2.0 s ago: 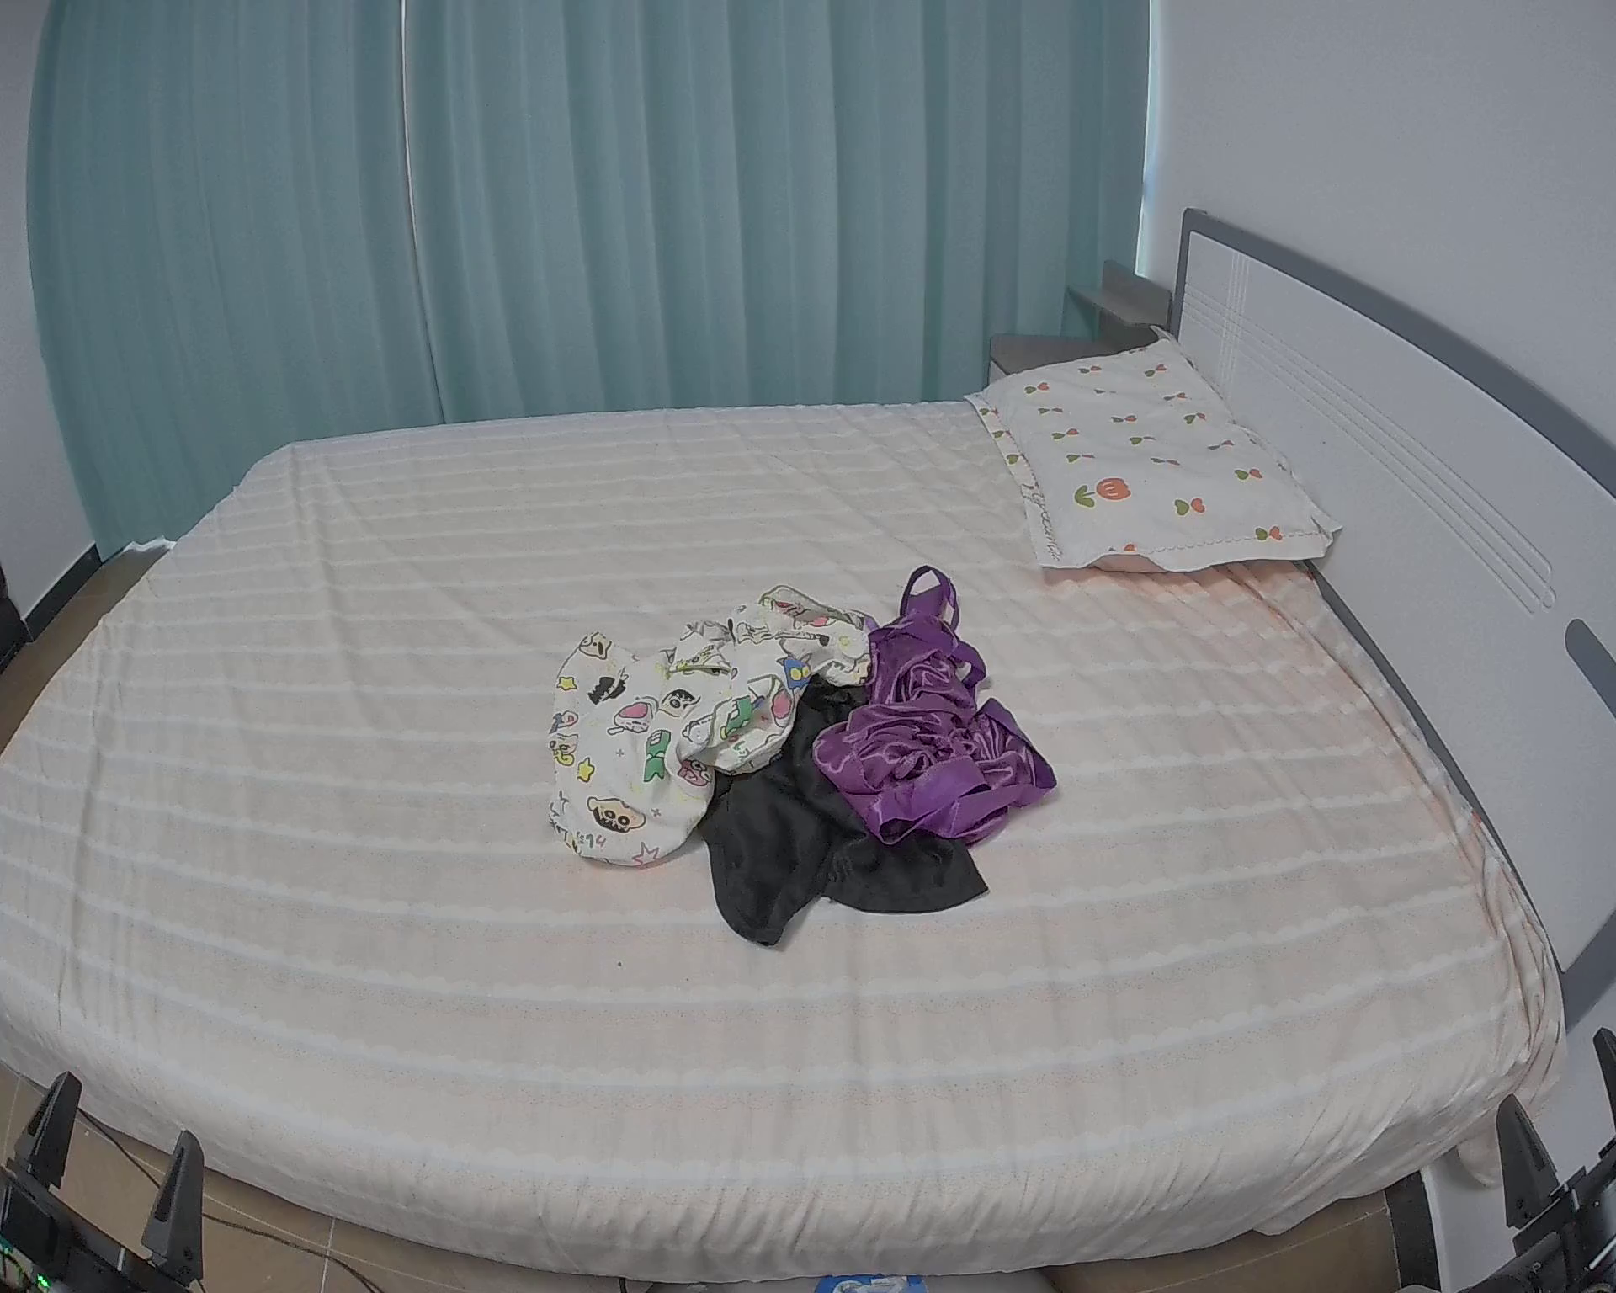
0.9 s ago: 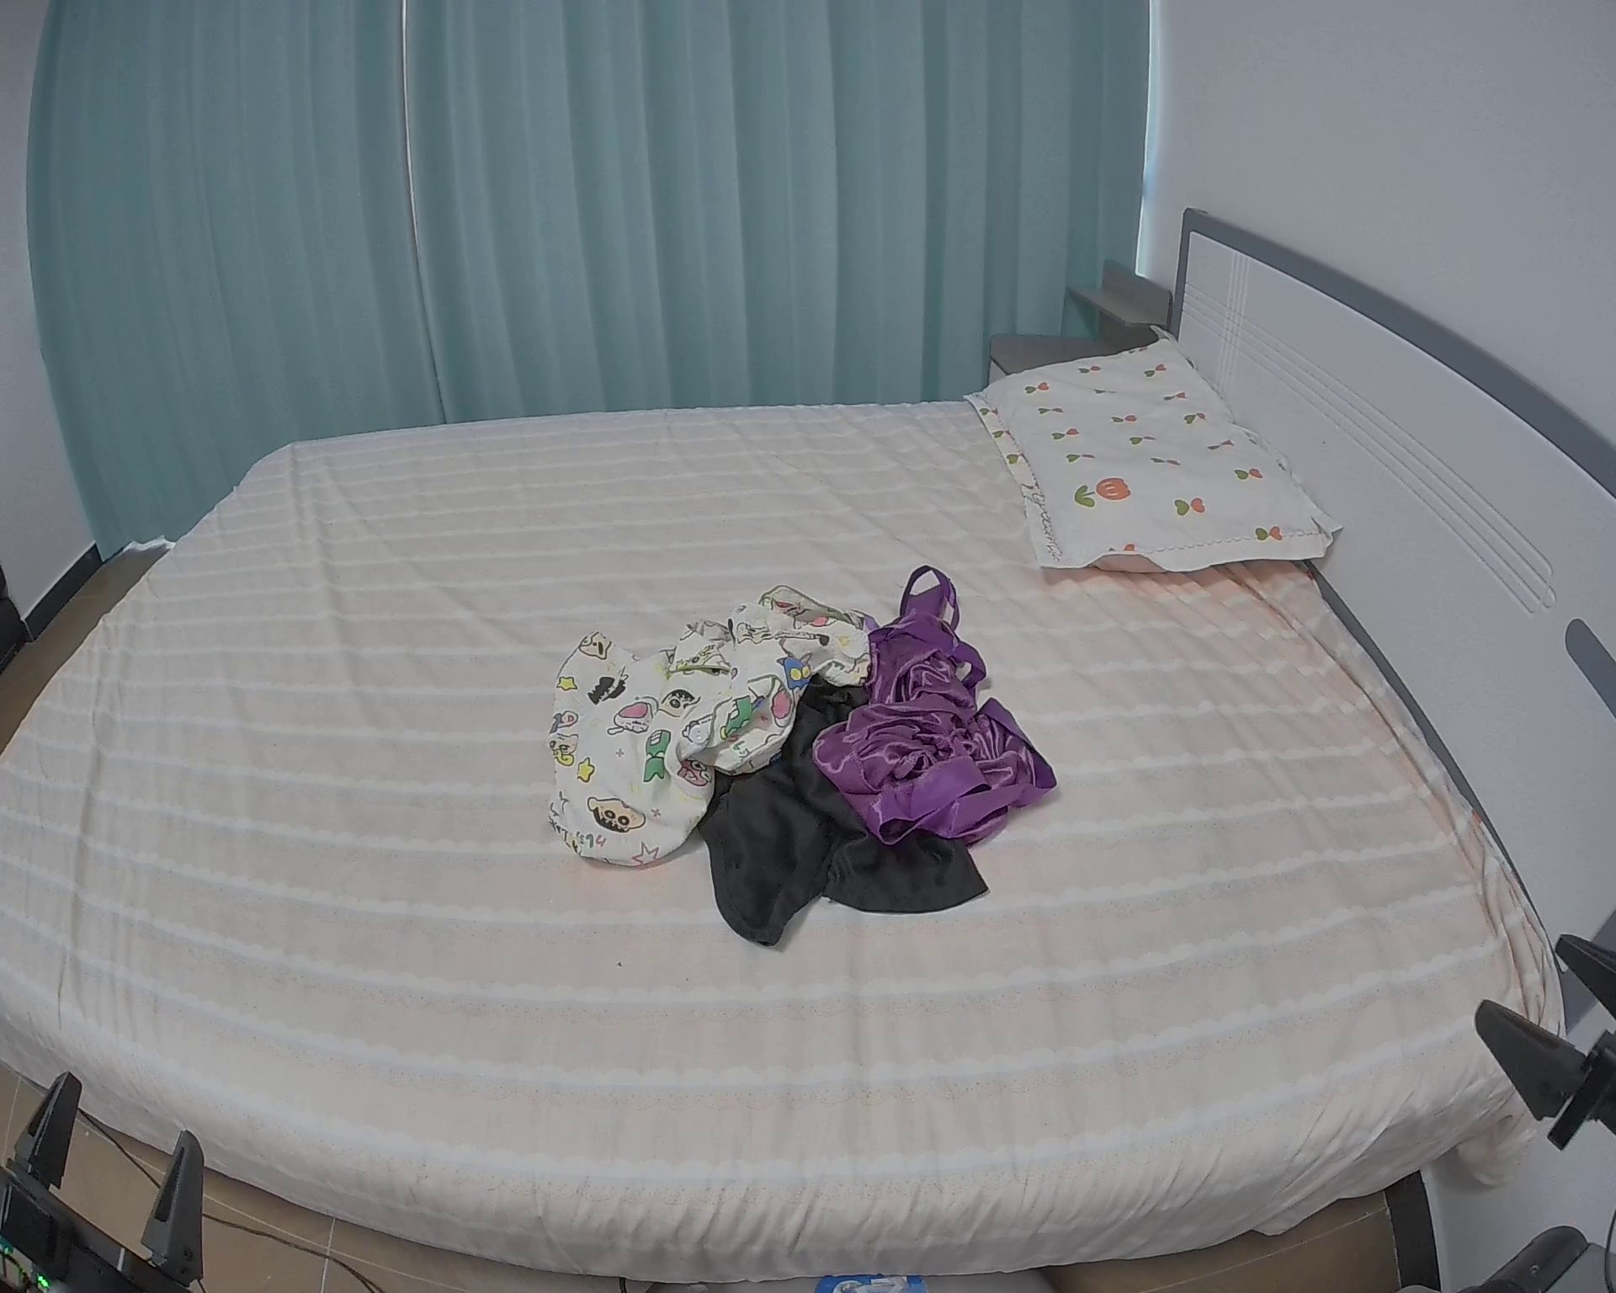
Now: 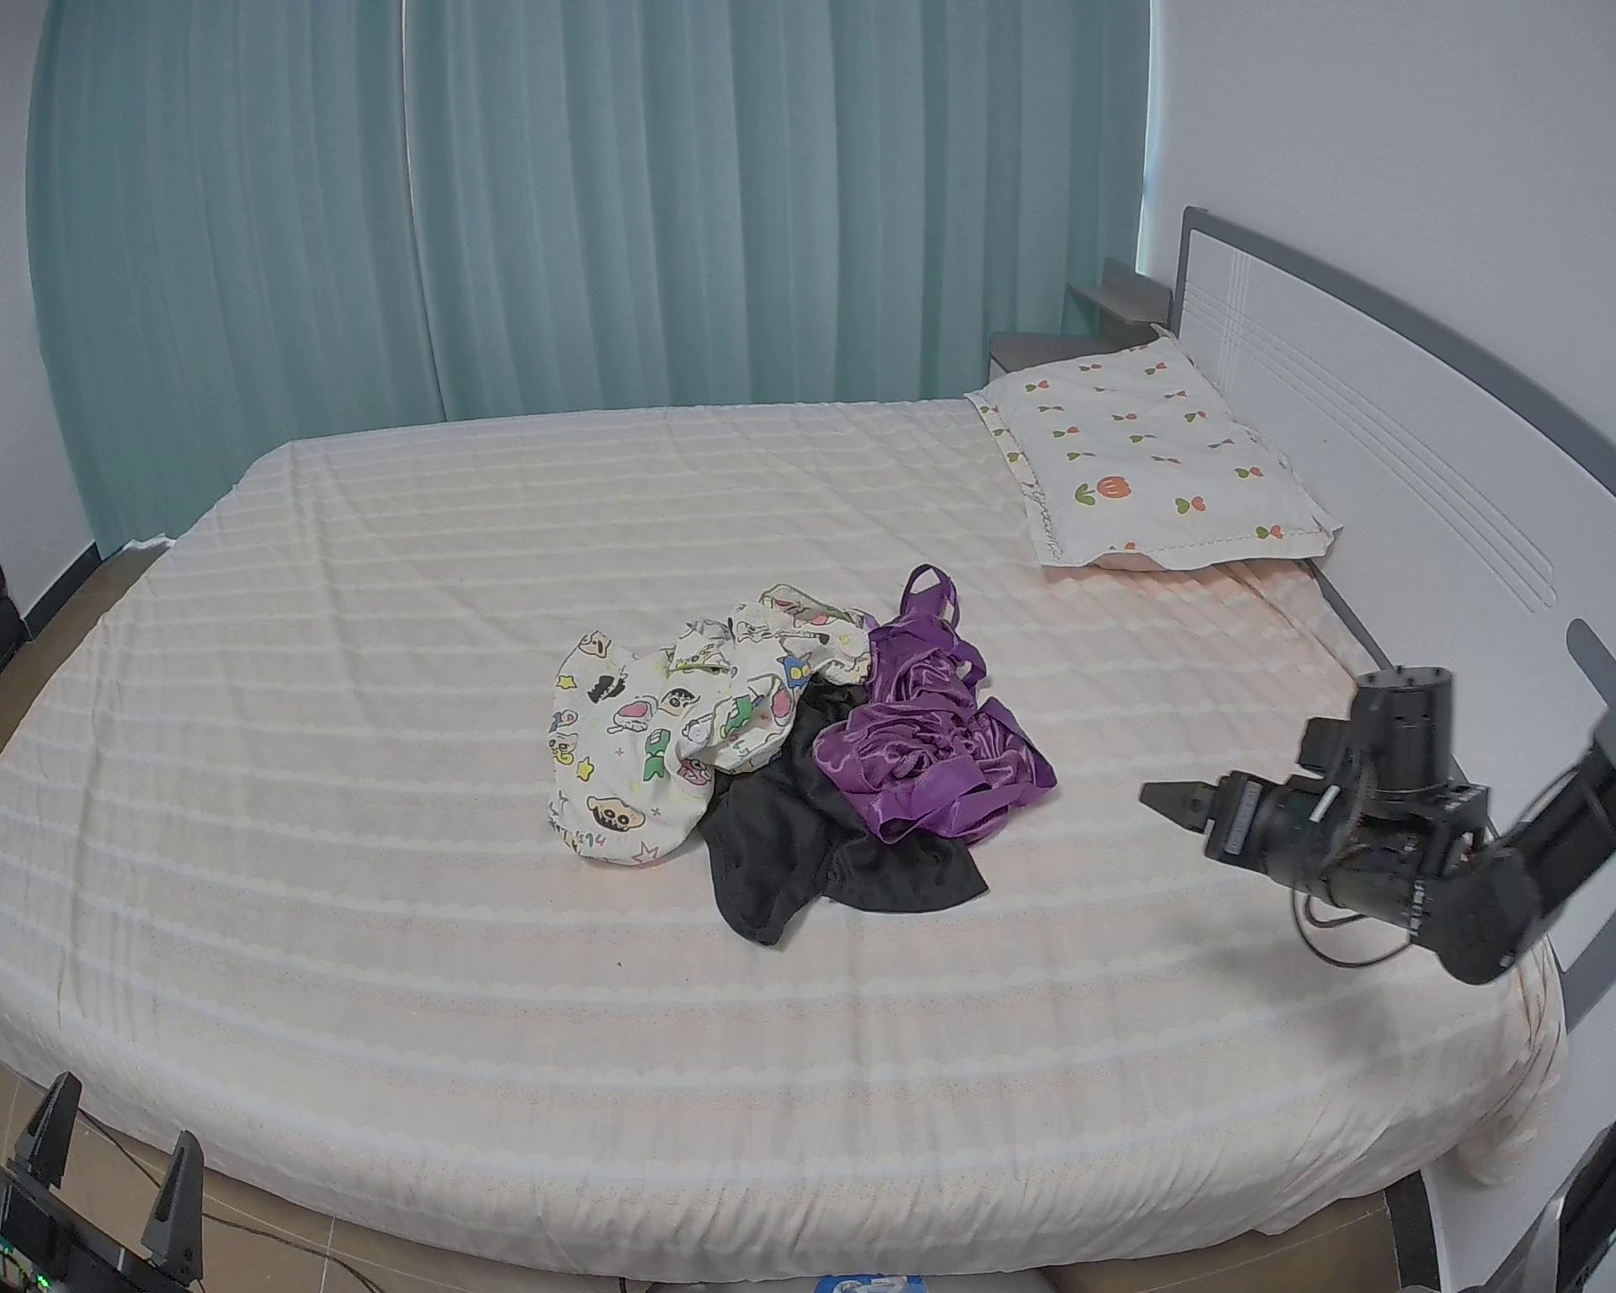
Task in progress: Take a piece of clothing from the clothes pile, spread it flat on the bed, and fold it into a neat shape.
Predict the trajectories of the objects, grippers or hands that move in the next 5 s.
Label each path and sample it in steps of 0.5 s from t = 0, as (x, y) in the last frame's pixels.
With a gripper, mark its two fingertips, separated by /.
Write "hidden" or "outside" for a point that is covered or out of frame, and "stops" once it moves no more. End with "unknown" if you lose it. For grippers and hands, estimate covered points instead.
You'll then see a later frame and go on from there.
black T-shirt: (813, 823) (813, 823) (813, 823) (813, 823) (819, 825) (836, 834) (852, 845) stops
robot's left gripper: (75, 1078)/(189, 1136) (75, 1078)/(189, 1136) (75, 1078)/(189, 1136) (75, 1078)/(189, 1136) (75, 1078)/(189, 1136) (76, 1078)/(190, 1137) (89, 1078)/(208, 1153) (121, 1019)/(233, 1103) (299, 948)/(408, 983) (527, 907)/(644, 881) (704, 905)/(812, 863)
robot's right gripper: (1126, 779)/(1220, 813) (973, 812)/(1060, 848) (930, 841)/(1019, 872) (937, 860)/(957, 866) (965, 900)/(971, 902) (1034, 953)/(1039, 957) (1075, 946)/(1079, 950) (1072, 963)/(1076, 967) (1071, 965)/(1076, 969) stops

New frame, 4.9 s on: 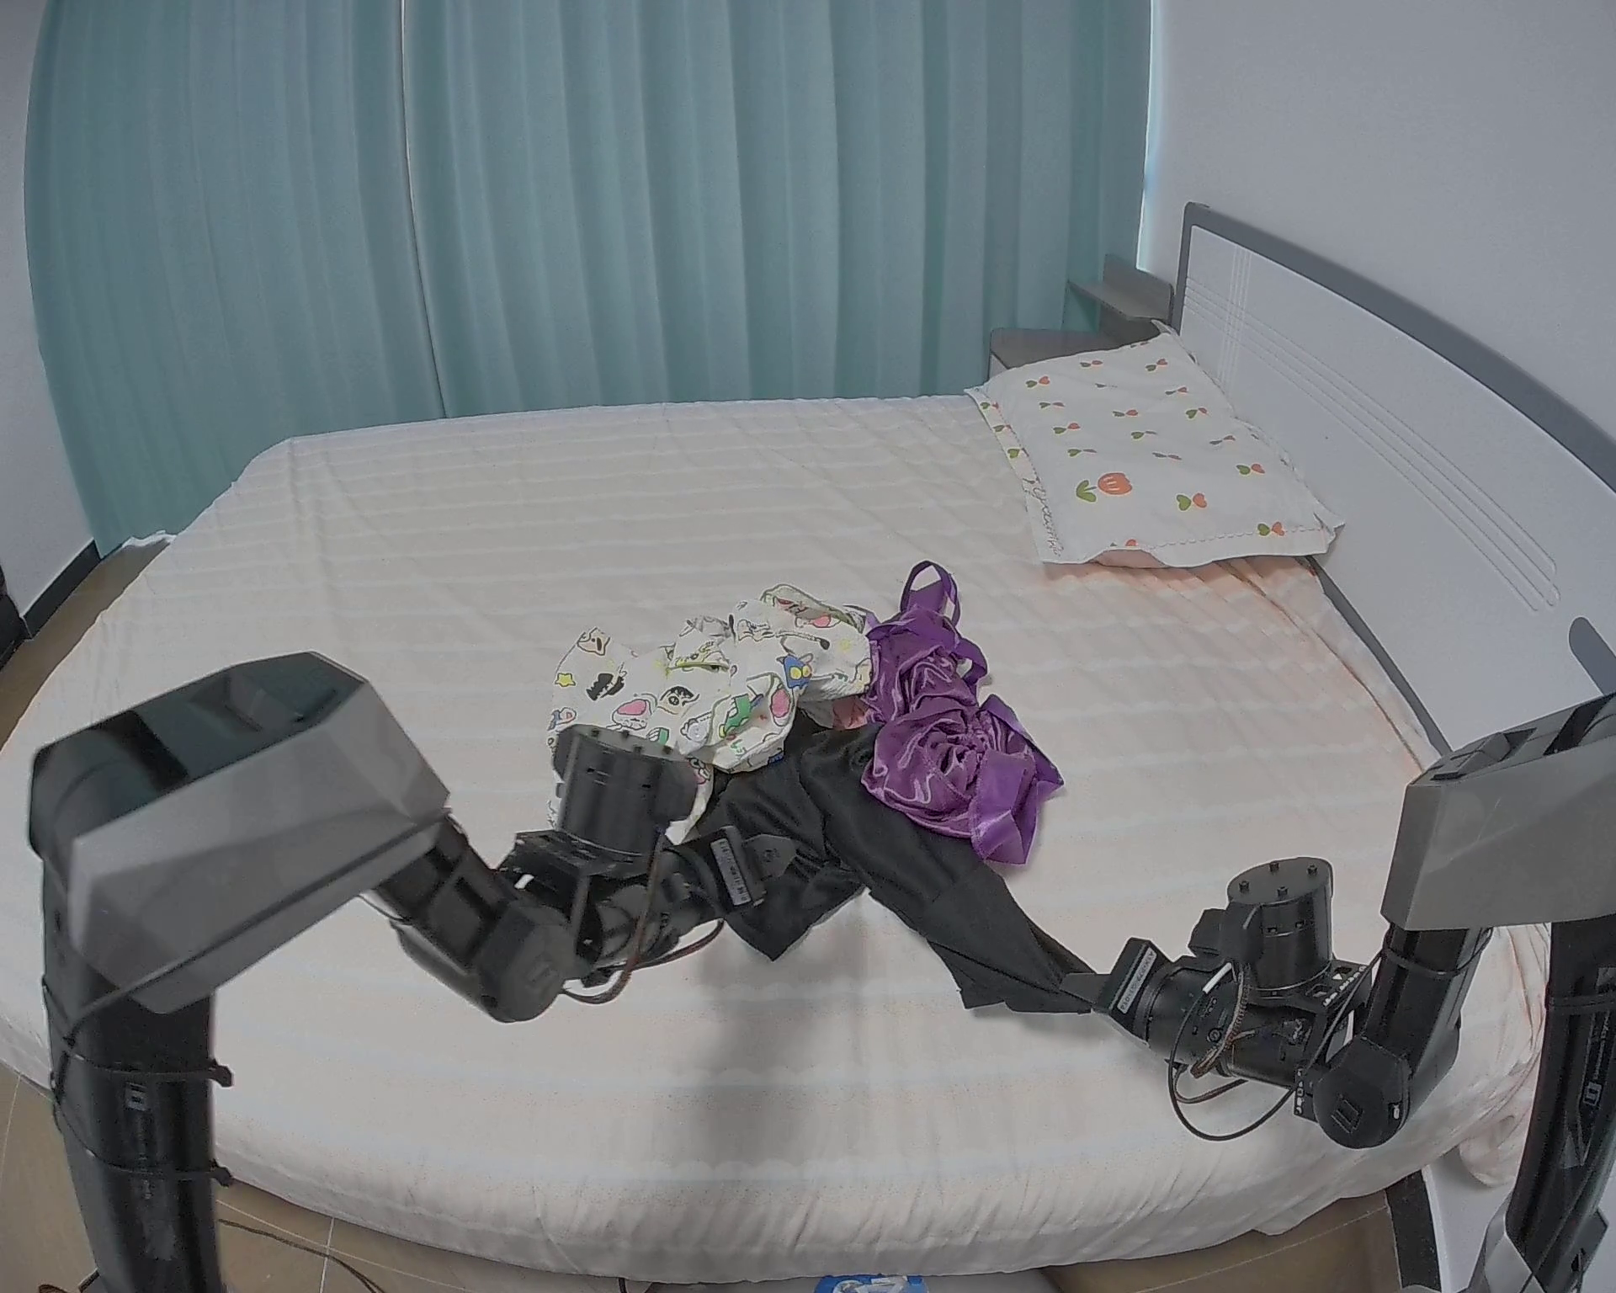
black T-shirt: (856, 851) (856, 851) (856, 851) (856, 846) (890, 827) (911, 848) (889, 894) (879, 937) (856, 955) (848, 937) (856, 925)
robot's left gripper: (688, 892)/(797, 851) (732, 937)/(835, 898) (744, 921)/(826, 887) (755, 917)/(760, 914) (714, 740)/(720, 735) (625, 607)/(631, 600) (619, 707)/(625, 702) (638, 846)/(643, 841) (651, 908)/(656, 904) (646, 917)/(651, 913) (618, 907)/(622, 903)
robot's right gripper: (1069, 977)/(1074, 981) (1066, 975)/(1070, 979) (1065, 978)/(1069, 981) (1062, 931)/(1067, 935) (1085, 711)/(1088, 716) (1123, 533)/(1124, 539) (1068, 680)/(1071, 685) (1061, 766)/(1064, 770) (1048, 812)/(1052, 817) (1041, 826)/(1045, 830) (1037, 830)/(1041, 834)

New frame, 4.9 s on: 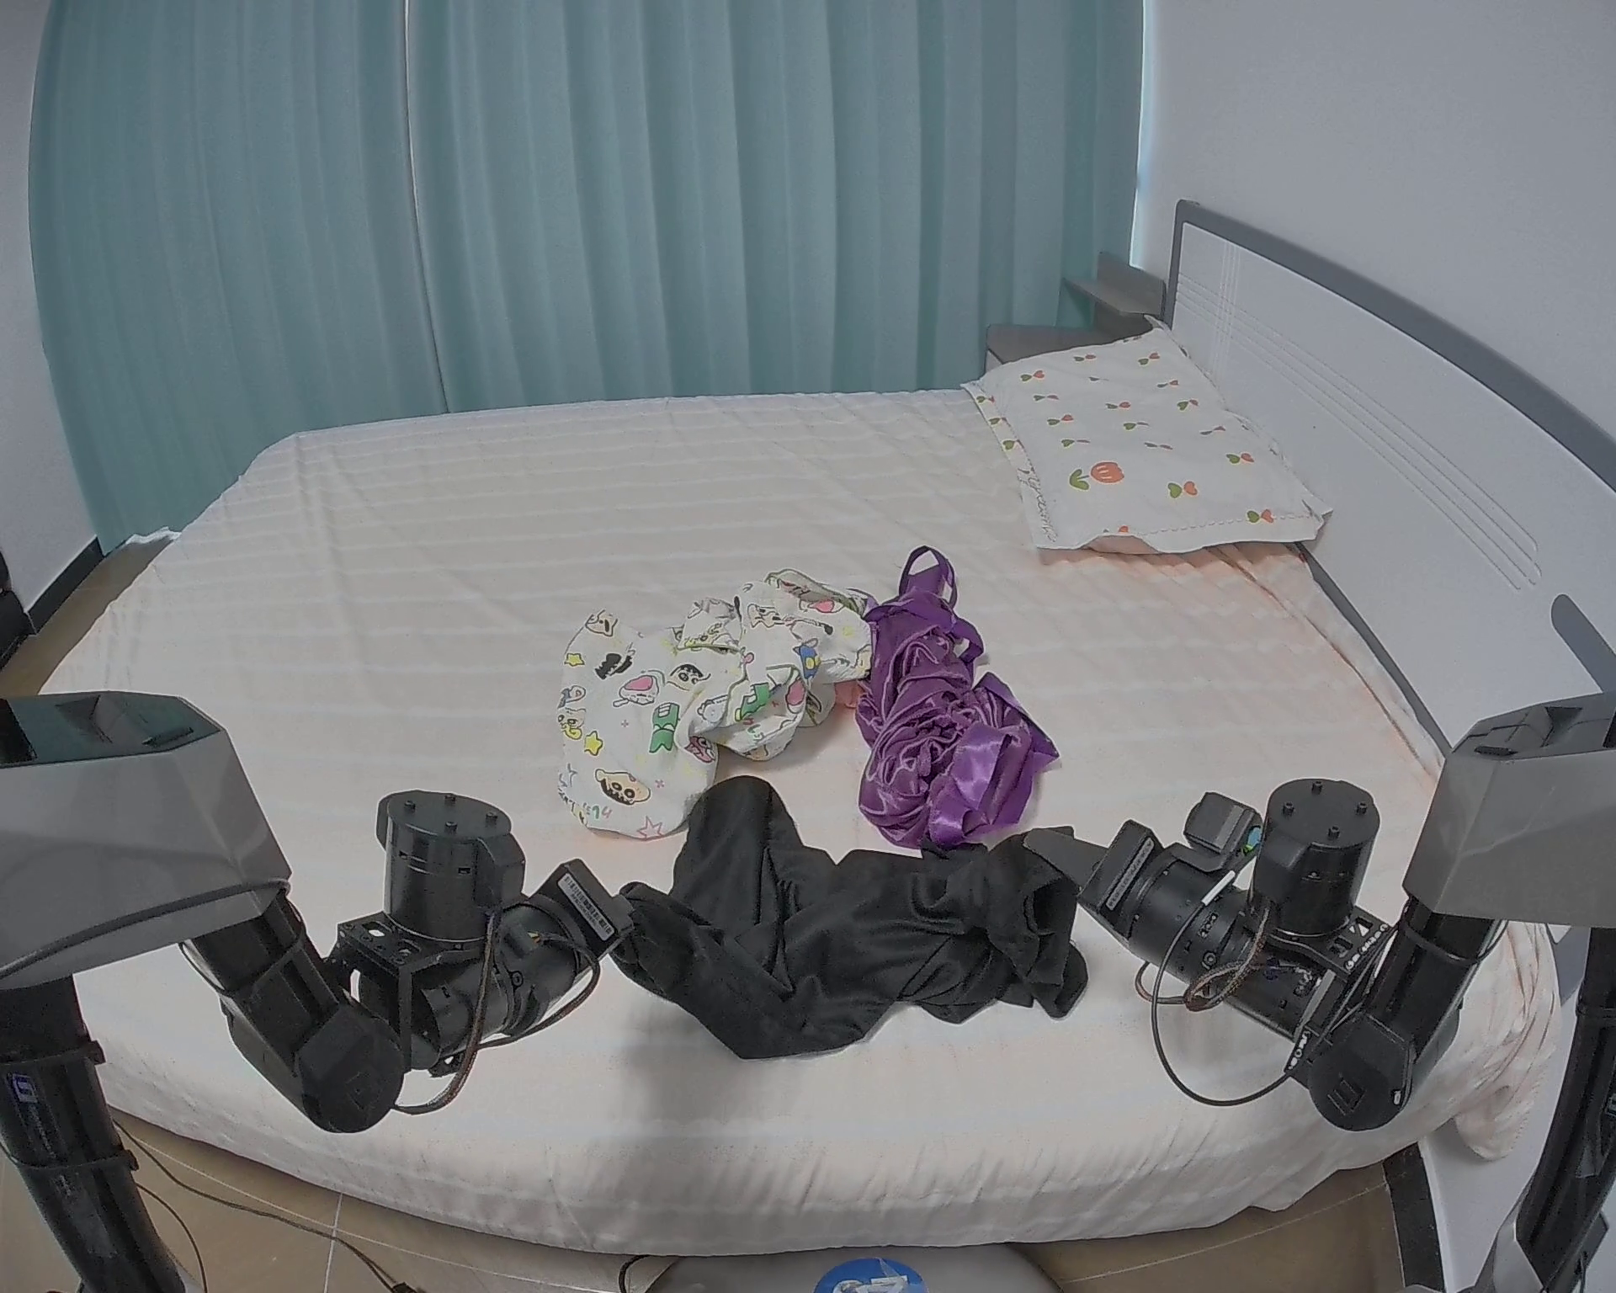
black T-shirt: (848, 927) (886, 919) (904, 909) (903, 919) (901, 929) (895, 926) (901, 925) (907, 925) (953, 803) (925, 732) (908, 795)
robot's left gripper: (619, 909)/(624, 904) (611, 897)/(615, 892) (607, 889)/(611, 884) (605, 892)/(609, 887) (561, 864)/(565, 858) (502, 840)/(506, 834) (492, 853)/(496, 847) (481, 824)/(485, 817) (408, 605)/(412, 595) (407, 446)/(411, 436) (513, 530)/(516, 522)
robot's right gripper: (1037, 830)/(1042, 834) (1036, 828)/(1040, 832) (1022, 827)/(1026, 831) (1011, 825)/(1015, 828) (983, 781)/(988, 784) (1006, 736)/(1011, 739) (1056, 770)/(1061, 772) (1164, 704)/(1166, 707) (1392, 212)/(1390, 223) (1285, 61)/(1288, 70) (1136, 281)/(1141, 287)

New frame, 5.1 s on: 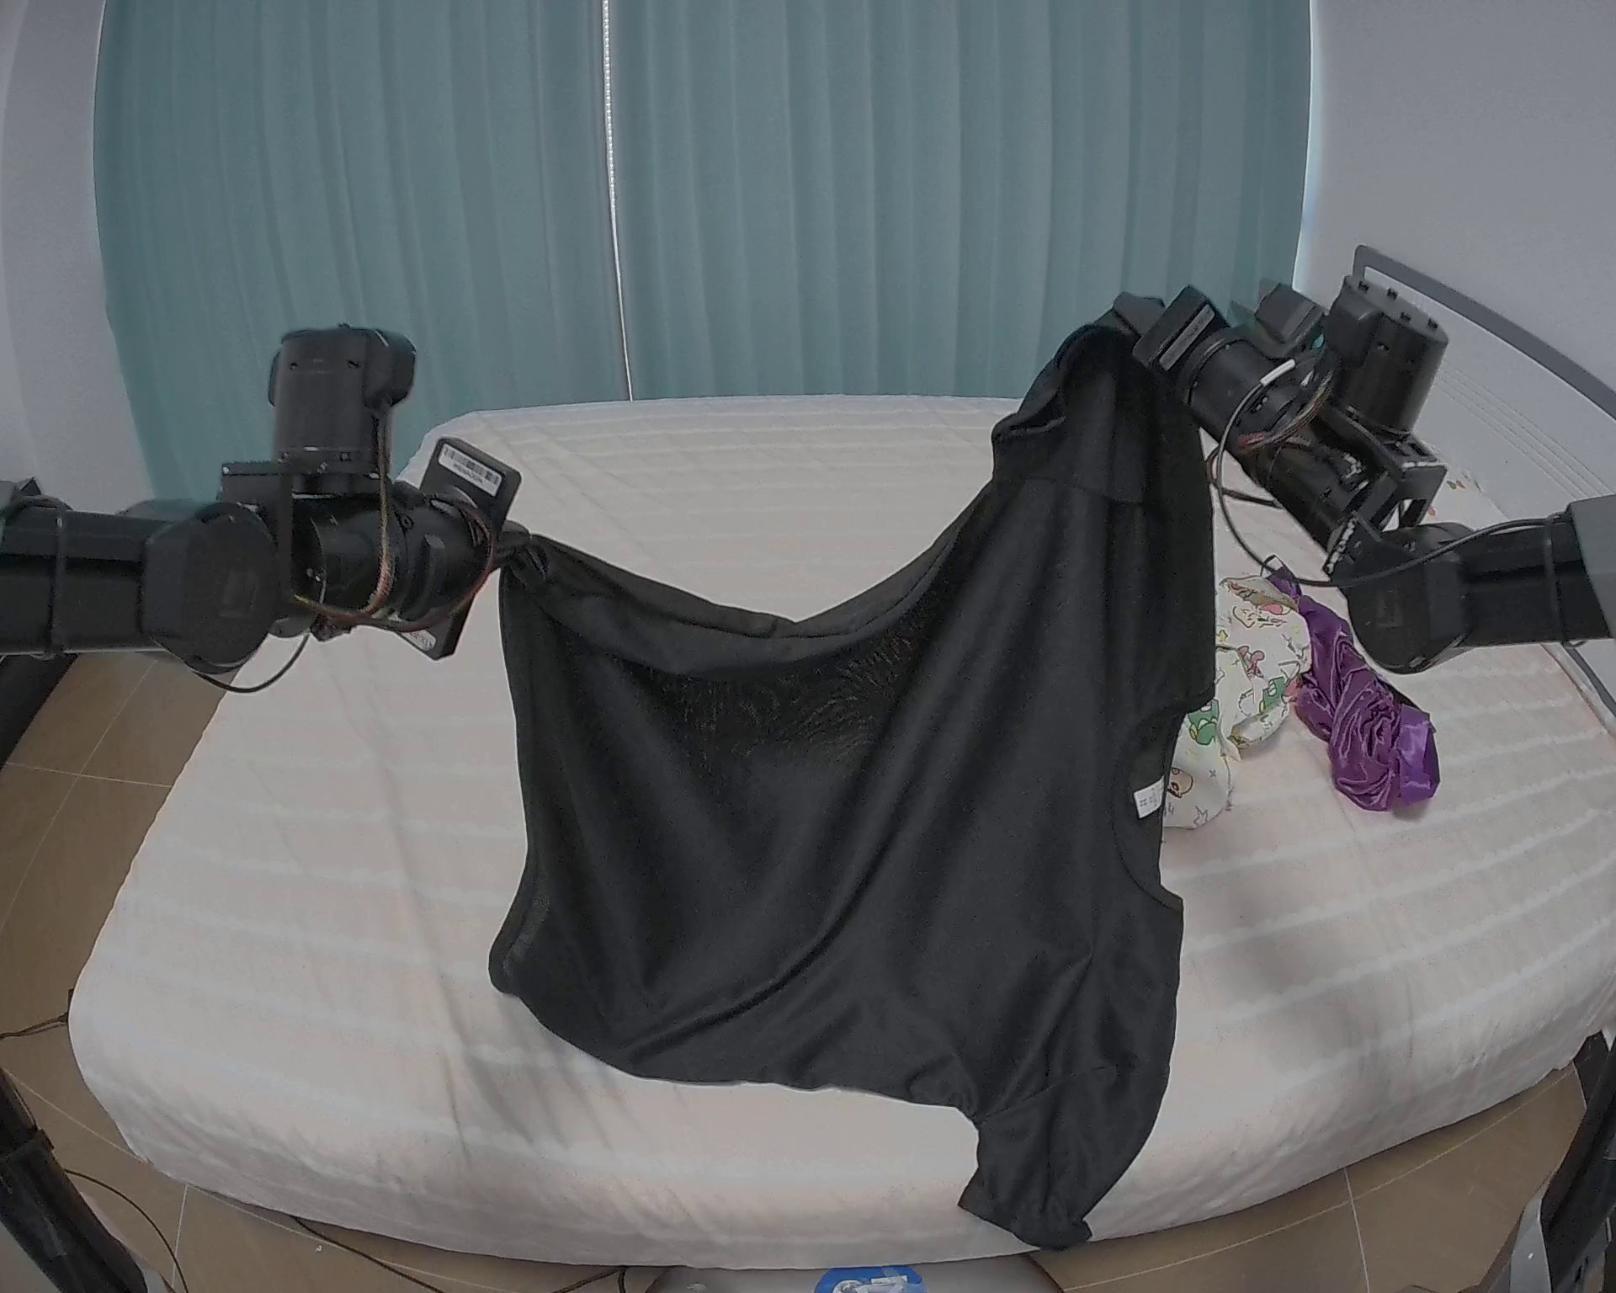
black T-shirt: (906, 813) (894, 924) (874, 950) (874, 937) (874, 899) (874, 892) (874, 892) (868, 897) (868, 901) (871, 912) (860, 929)
robot's left gripper: (529, 563)/(533, 556) (549, 702)/(590, 622) (525, 782)/(585, 675) (526, 913)/(591, 805) (526, 947)/(591, 852) (507, 961)/(583, 884) (532, 946)/(562, 920) (498, 999)/(503, 996) (491, 1003)/(496, 1000) (449, 1070)/(456, 1069) (429, 1110)/(436, 1109)
robot's right gripper: (1115, 319)/(1120, 325) (1025, 455)/(1103, 511) (1050, 608)/(1132, 659) (1091, 791)/(1163, 859) (1105, 852)/(1171, 918) (1100, 891)/(1171, 949) (1095, 917)/(1171, 968) (1091, 997)/(1177, 1024) (1127, 1017)/(1133, 1018) (1171, 1018)/(1177, 1019) (1208, 1040)/(1214, 1040)

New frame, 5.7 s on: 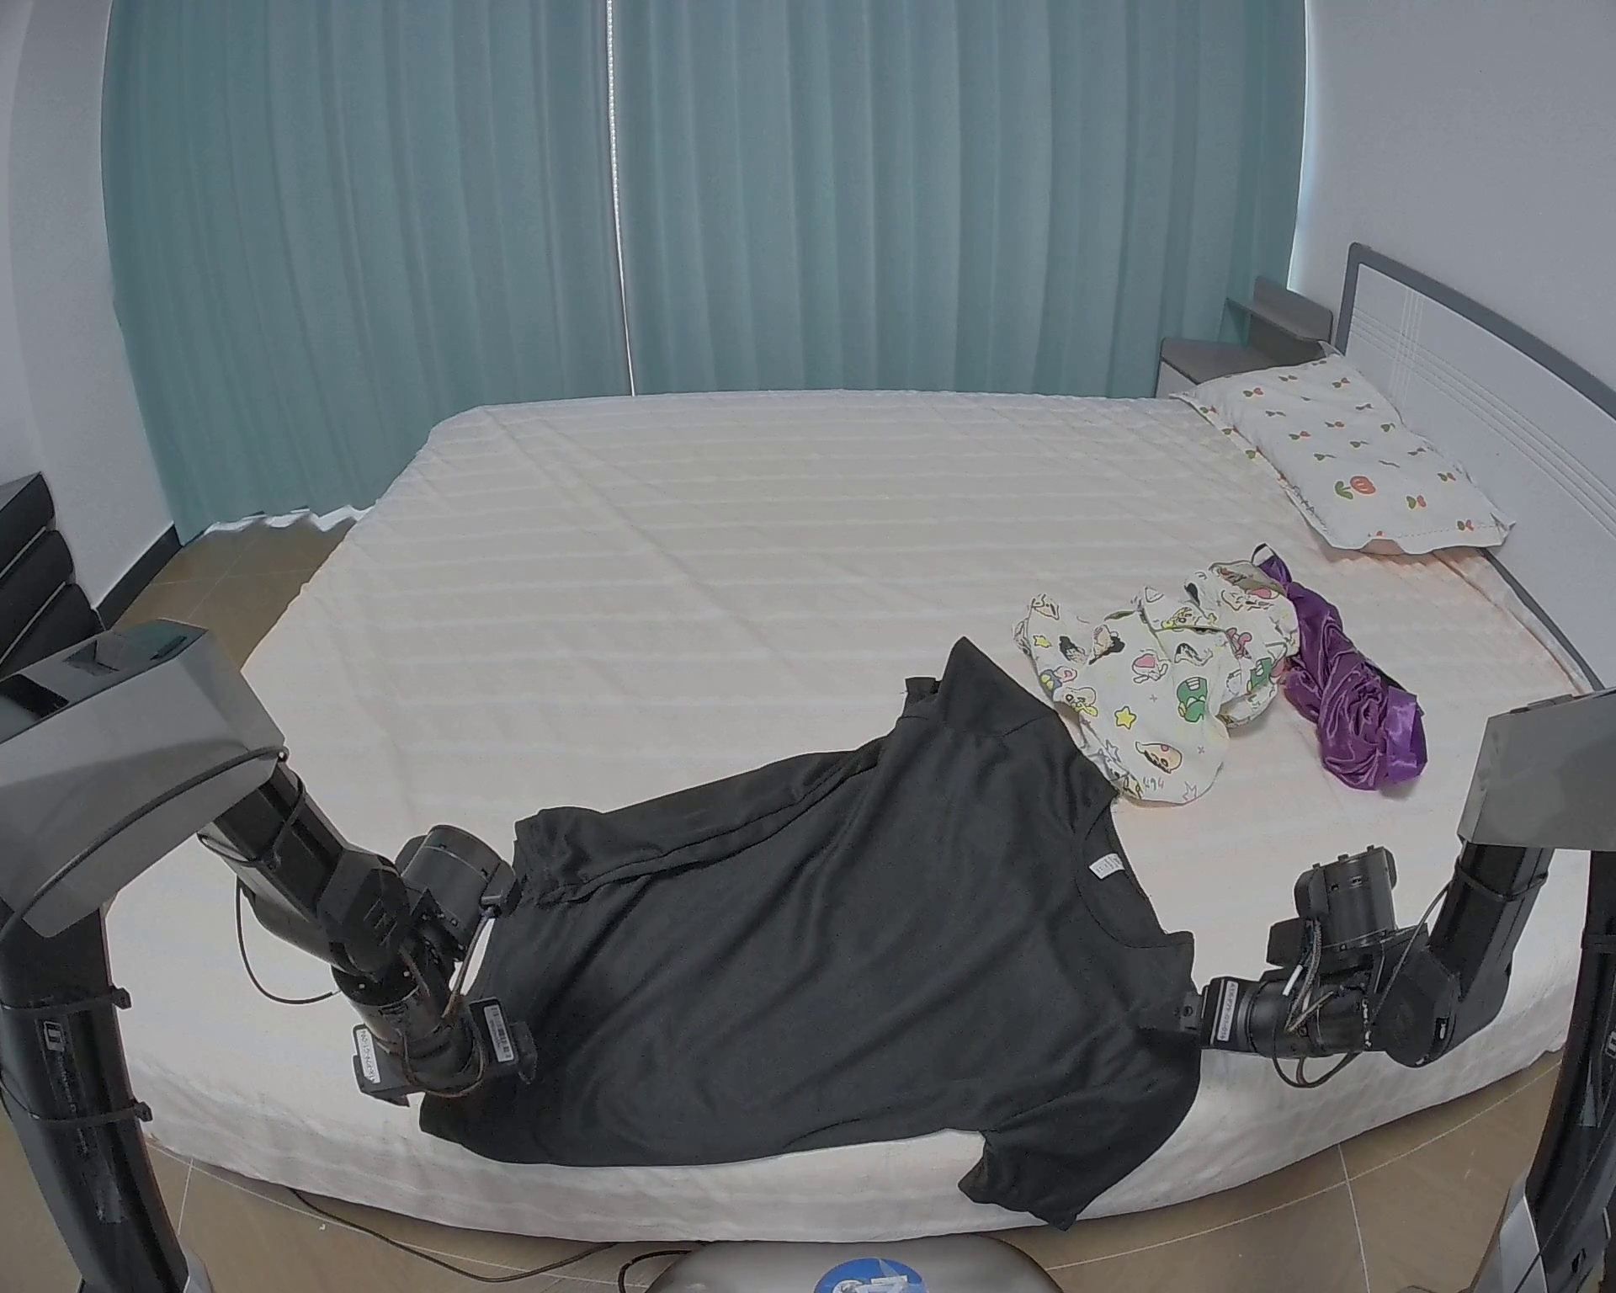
black T-shirt: (843, 952) (843, 952) (846, 972) (846, 982) (899, 987) stops
robot's left gripper: (417, 1092)/(533, 1065) (484, 981)/(566, 899) (471, 943)/(541, 850) (468, 938)/(536, 844) (477, 931)/(541, 832) (554, 881)/(627, 794) (556, 935)/(638, 866) (591, 928)/(628, 901) (578, 920)/(584, 916) (536, 915)/(624, 852) (568, 908)/(580, 900)
robot's right gripper: (1144, 1001)/(1229, 1020) (1127, 944)/(1202, 981) (1114, 954)/(1190, 992) (1112, 959)/(1188, 996) (1110, 958)/(1186, 995) (1105, 963)/(1182, 999) stops

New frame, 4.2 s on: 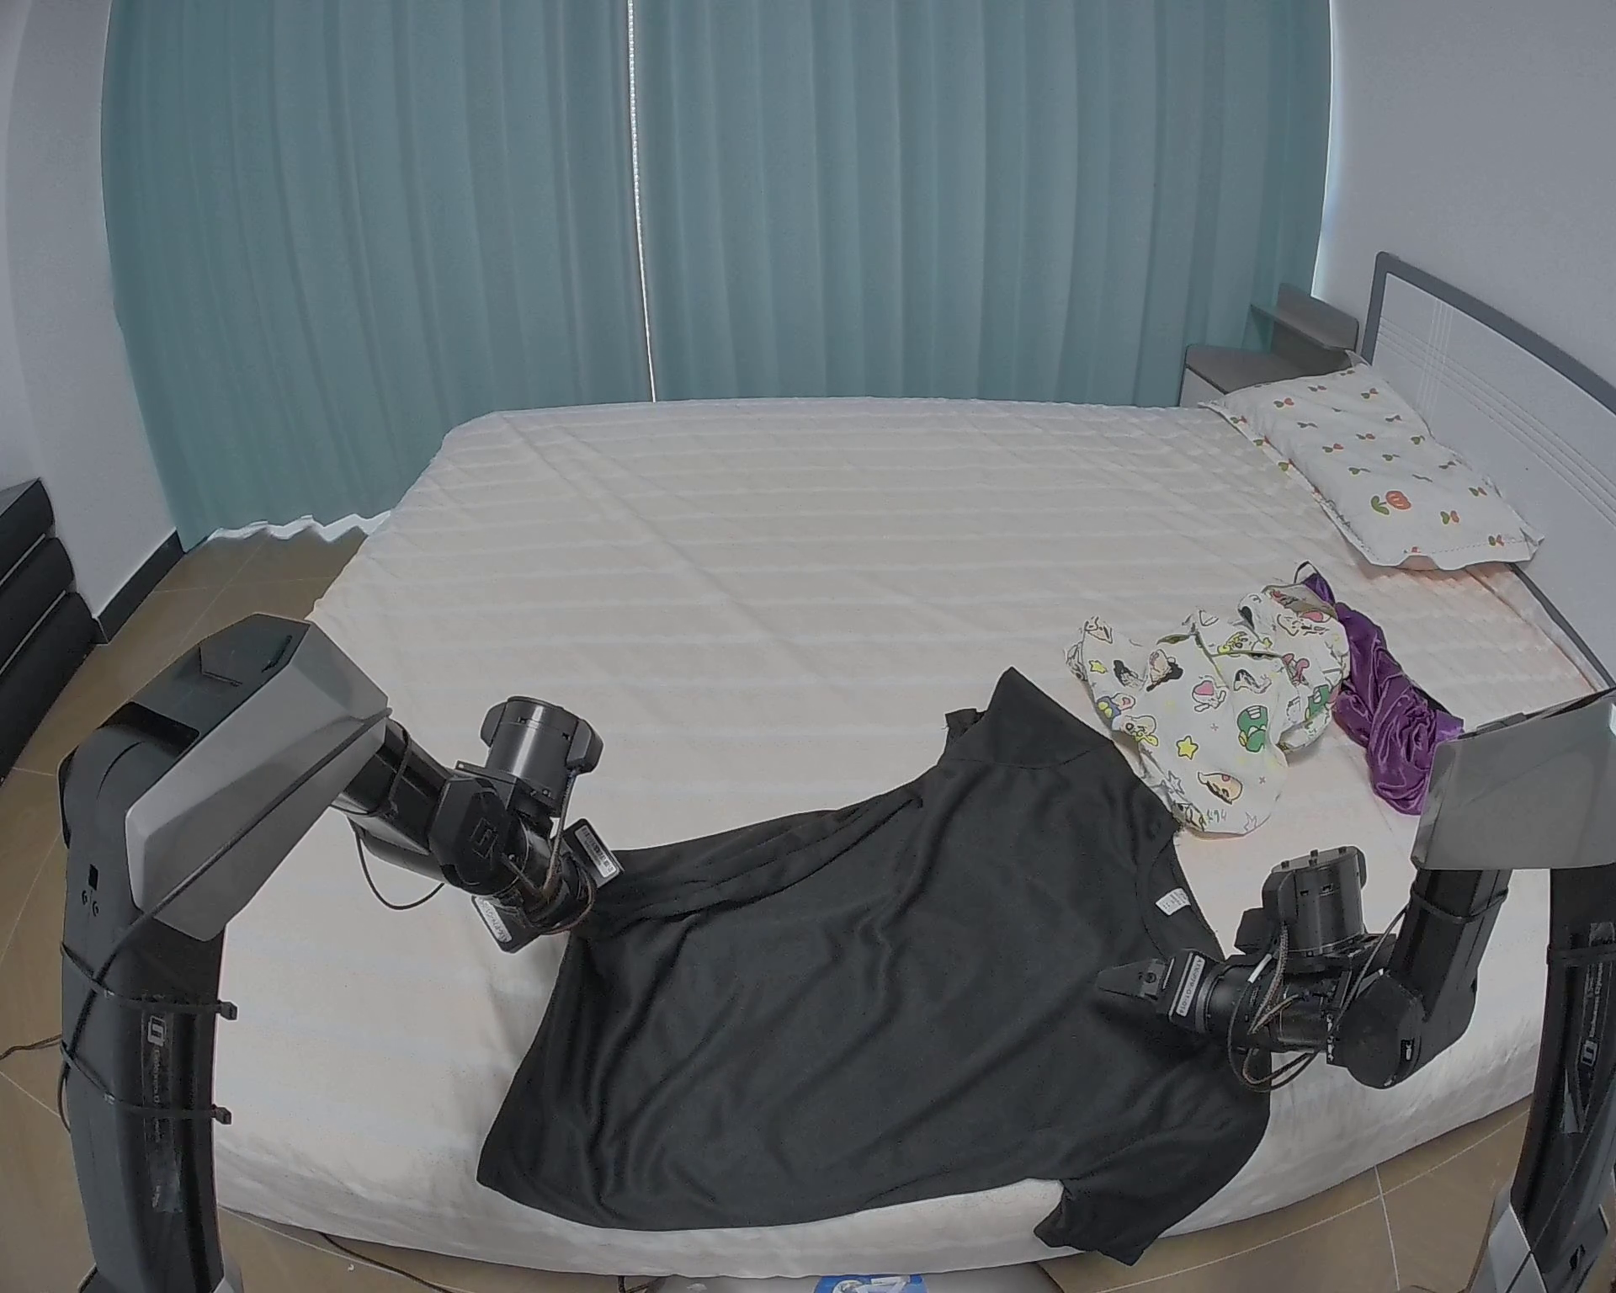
black T-shirt: (896, 995) (896, 995) (888, 988) (878, 978) (873, 975) (871, 976) (869, 977) (865, 953) (861, 924) stops
robot's left gripper: (566, 904)/(588, 889) (535, 924)/(623, 862) (558, 878)/(563, 875) (550, 779)/(555, 775) (527, 733)/(531, 729) (495, 758)/(547, 688) (480, 797)/(535, 710) (473, 907)/(529, 814) (451, 1030)/(529, 963) (467, 1069)/(563, 1035) (469, 1102)/(567, 1074)

